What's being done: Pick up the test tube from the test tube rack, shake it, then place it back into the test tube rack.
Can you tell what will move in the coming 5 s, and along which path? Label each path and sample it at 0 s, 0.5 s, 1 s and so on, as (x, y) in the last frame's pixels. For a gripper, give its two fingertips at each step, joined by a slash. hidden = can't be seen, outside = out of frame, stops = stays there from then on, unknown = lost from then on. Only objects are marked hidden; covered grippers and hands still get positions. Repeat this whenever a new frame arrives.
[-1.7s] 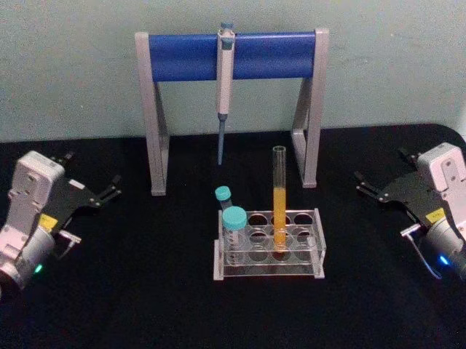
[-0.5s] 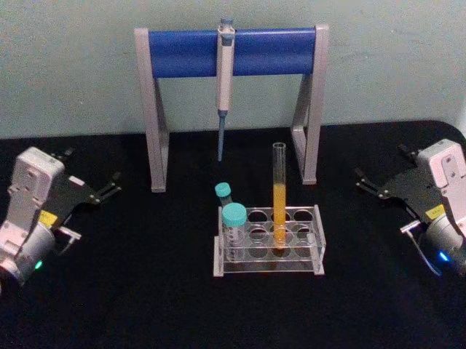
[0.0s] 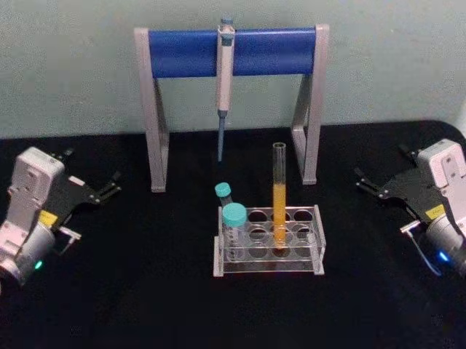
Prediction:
robot's right gripper: (362, 177)/(404, 154) (362, 177)/(404, 154) (362, 177)/(404, 154) (353, 183)/(394, 159) (329, 194)/(367, 171) (298, 207)/(333, 183) (274, 212)/(308, 188) (260, 202)/(294, 180) (256, 197)/(290, 176) (256, 197)/(290, 176) (263, 191)/(282, 180)

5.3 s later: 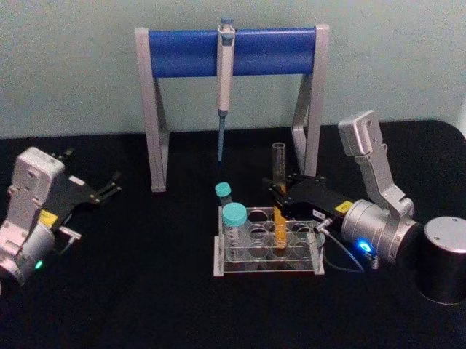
glass test tube with orange liquid: (280, 196) (280, 195) (280, 192) (283, 181) (285, 160) (284, 145) (296, 138) (308, 169) (276, 154) (292, 134) (313, 140)
robot's right gripper: (269, 189)/(278, 183) (270, 189)/(278, 184) (270, 186)/(278, 180) (273, 180)/(281, 174) (277, 155)/(286, 148) (272, 133)/(281, 127) (285, 129)/(295, 122) (295, 157)/(304, 150) (265, 147)/(273, 140) (283, 124)/(293, 118) (303, 129)/(313, 123)

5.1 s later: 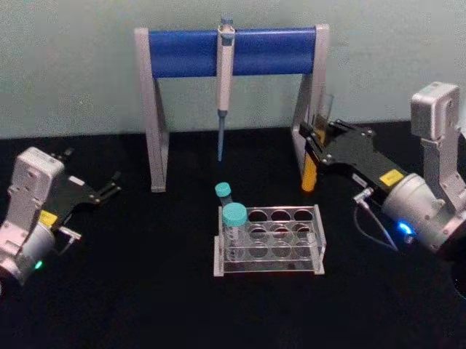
glass test tube with orange liquid: (317, 142) (299, 160) (280, 151) (293, 137) (304, 144) (315, 152) (300, 170) (279, 163) (285, 146) (293, 143) (292, 143)
robot's right gripper: (307, 133)/(317, 127) (286, 163)/(294, 156) (262, 141)/(271, 134) (287, 126)/(296, 121) (288, 127)/(298, 122) (304, 135)/(314, 129) (293, 164)/(302, 156) (260, 155)/(268, 148) (278, 138)/(287, 132) stops

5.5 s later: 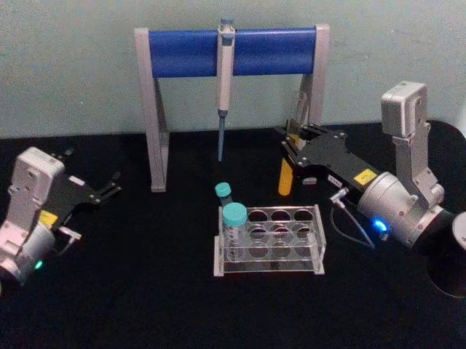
glass test tube with orange liquid: (292, 143) (291, 145) (289, 157) (288, 167) (287, 175) (285, 183) (283, 189) (284, 192) (283, 197) stops
robot's right gripper: (281, 137)/(291, 131) (280, 139)/(289, 133) (277, 151)/(286, 145) (278, 160)/(287, 154) (277, 164)/(285, 158) (276, 172)/(284, 166) (273, 182)/(282, 176) (274, 186)/(283, 181) (274, 192)/(282, 187) stops

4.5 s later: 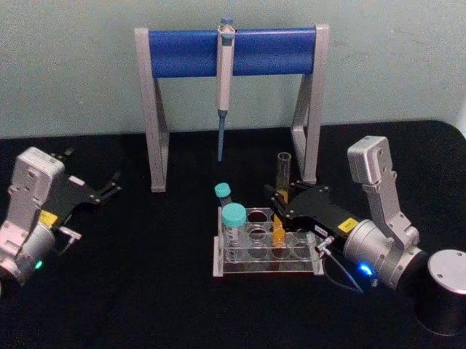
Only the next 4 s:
robot's right gripper: (272, 195)/(280, 189) (272, 195)/(280, 189) (263, 199)/(287, 183) (258, 204)/(293, 180) (283, 197)/(320, 173) (335, 196)/(378, 180) (339, 218)/(381, 206) stops

